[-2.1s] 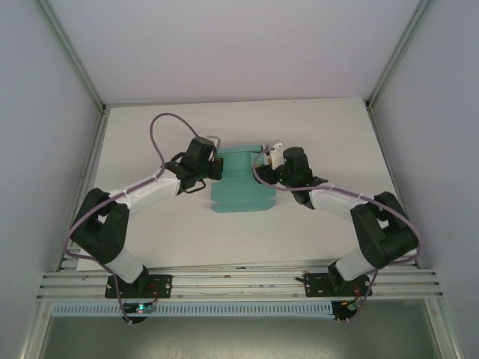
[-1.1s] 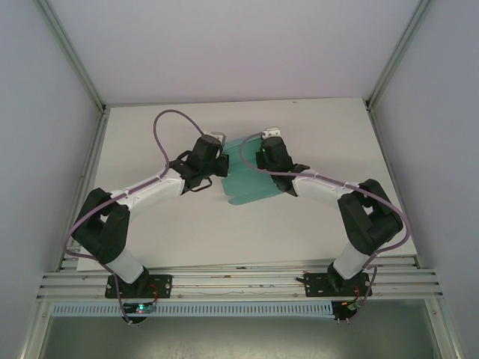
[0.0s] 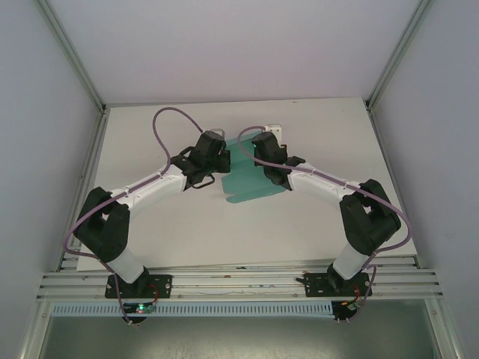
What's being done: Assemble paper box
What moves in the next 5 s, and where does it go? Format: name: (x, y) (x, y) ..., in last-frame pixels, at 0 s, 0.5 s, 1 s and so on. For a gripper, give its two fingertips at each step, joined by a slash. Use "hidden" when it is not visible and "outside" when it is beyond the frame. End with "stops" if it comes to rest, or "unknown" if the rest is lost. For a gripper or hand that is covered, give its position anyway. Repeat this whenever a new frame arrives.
teal paper box: (250, 167) (246, 170) (243, 173) (228, 185) (219, 196) (222, 195) (222, 195) (221, 196) (221, 196) (221, 196) (223, 193)
robot's left gripper: (224, 156)/(224, 156) (222, 157)/(223, 157) (215, 160)/(216, 160) (217, 156)/(218, 156) (223, 180)/(224, 181) (227, 183)/(227, 183) (229, 177)/(230, 186) (230, 166)/(232, 192) (204, 126)/(229, 145) (146, 173)/(175, 168) (141, 173)/(170, 166)
robot's right gripper: (269, 145)/(271, 145) (265, 146)/(274, 145) (249, 154)/(274, 146) (299, 142)/(326, 145) (312, 163)/(338, 170) (315, 167)/(340, 175) (315, 167)/(340, 175) (312, 168)/(337, 174) (267, 172)/(288, 161) (225, 184)/(233, 166) (230, 180)/(232, 177)

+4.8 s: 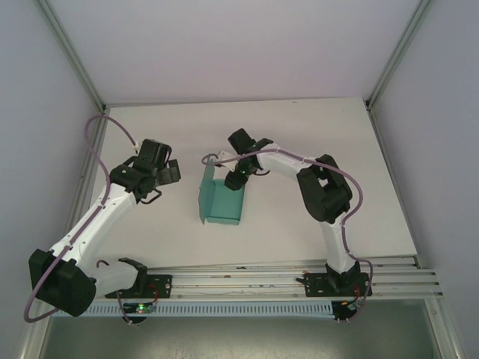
teal paper box: (221, 196) (229, 186) (234, 181) (234, 182) (234, 183) (234, 184) (234, 182) (234, 170) (238, 164) (240, 163) (237, 178)
robot's left gripper: (141, 174)/(170, 167) (140, 172)/(168, 164) (151, 171)/(178, 165) (172, 159)/(198, 160) (203, 157)/(214, 163) (208, 167)/(210, 169) (209, 169)/(210, 169) (213, 153)/(214, 153) (220, 150)/(220, 150) (223, 154)/(223, 154) (220, 175)/(228, 175)
robot's right gripper: (228, 183)/(233, 176) (246, 179)/(247, 178) (250, 194)/(257, 194) (249, 163)/(275, 156) (251, 168)/(262, 156) (255, 170)/(258, 166) (259, 168)/(260, 167) (255, 150)/(255, 150) (254, 151)/(255, 151) (257, 156)/(257, 156) (256, 171)/(256, 171)

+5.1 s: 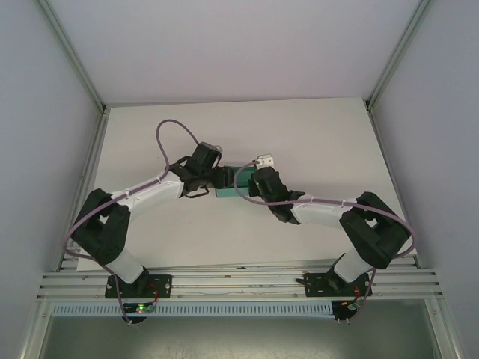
teal paper box: (237, 182) (230, 191) (228, 195) (227, 197) (228, 193) (231, 190) (230, 189) (232, 185) (243, 183) (249, 181) (249, 181)
robot's left gripper: (217, 176)/(231, 175) (199, 173)/(225, 170) (194, 188)/(217, 180) (199, 198)/(216, 190) (203, 197)/(217, 191) (214, 186)/(217, 184) (213, 187)/(214, 185) (209, 184)/(216, 178) (226, 157)/(246, 178) (226, 173)/(238, 200) (228, 178)/(234, 192)
robot's right gripper: (255, 173)/(255, 173) (249, 178)/(249, 178) (246, 182)/(246, 182) (246, 202)/(252, 199) (240, 200)/(261, 188) (247, 170)/(268, 167) (239, 178)/(253, 181) (236, 173)/(241, 176) (257, 167)/(260, 175) (255, 169)/(258, 179) (255, 170)/(258, 181)

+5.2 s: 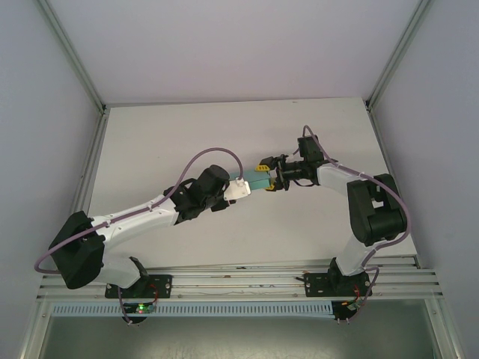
teal paper box: (249, 181) (247, 185) (241, 198) (242, 198) (242, 198) (241, 198) (240, 197) stops
robot's left gripper: (229, 180)/(234, 192) (226, 182)/(230, 193) (223, 196)/(225, 205) (227, 196)/(229, 205) (226, 195)/(228, 204) (226, 194)/(228, 203) (225, 192)/(229, 203) (214, 175)/(229, 195) (206, 184)/(214, 189) (212, 186)/(212, 186) (216, 187)/(216, 187)
robot's right gripper: (255, 169)/(258, 181) (284, 149)/(297, 166) (267, 172)/(285, 161) (259, 184)/(267, 178) (264, 184)/(265, 183) (261, 182)/(261, 182) (261, 186)/(261, 186) stops

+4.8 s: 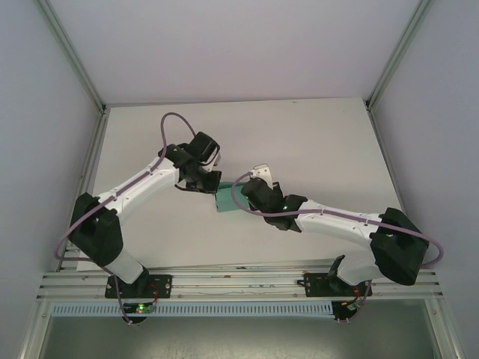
teal paper box: (237, 196) (237, 196) (239, 197) (240, 200) (241, 203) (242, 206) (239, 205) stops
robot's left gripper: (215, 189)/(215, 189) (217, 188)/(217, 188) (219, 191)/(219, 191) (219, 188)/(219, 188) (216, 192)/(220, 193) (209, 200)/(227, 206) (204, 196)/(223, 194) (214, 203)/(222, 200) (218, 201)/(221, 200) (210, 193)/(224, 190) (202, 187)/(224, 184)
robot's right gripper: (257, 187)/(258, 187) (258, 190)/(259, 190) (261, 191)/(261, 191) (253, 182)/(273, 179) (255, 183)/(270, 183) (257, 185)/(270, 187) (256, 187)/(269, 189) (257, 190)/(266, 191) (258, 188)/(260, 188) (253, 188)/(266, 186) (257, 181)/(271, 179)

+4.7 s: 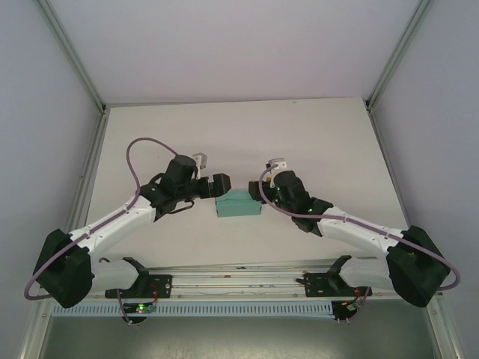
robot's left gripper: (207, 185)/(228, 181) (201, 196)/(218, 193) (208, 200)/(217, 198) (213, 198)/(216, 197) (214, 198)/(216, 197) (214, 198)/(217, 197) (213, 194)/(215, 193) (213, 193)/(216, 192) (210, 194)/(219, 193) (200, 185)/(222, 183) (177, 187)/(203, 184)
robot's right gripper: (252, 180)/(266, 178) (258, 190)/(271, 188) (253, 191)/(263, 189) (253, 191)/(267, 189) (262, 190)/(275, 189) (259, 192)/(271, 192) (255, 189)/(266, 188) (257, 190)/(275, 188) (245, 197)/(256, 172) (245, 204)/(244, 179) (243, 206)/(242, 189)

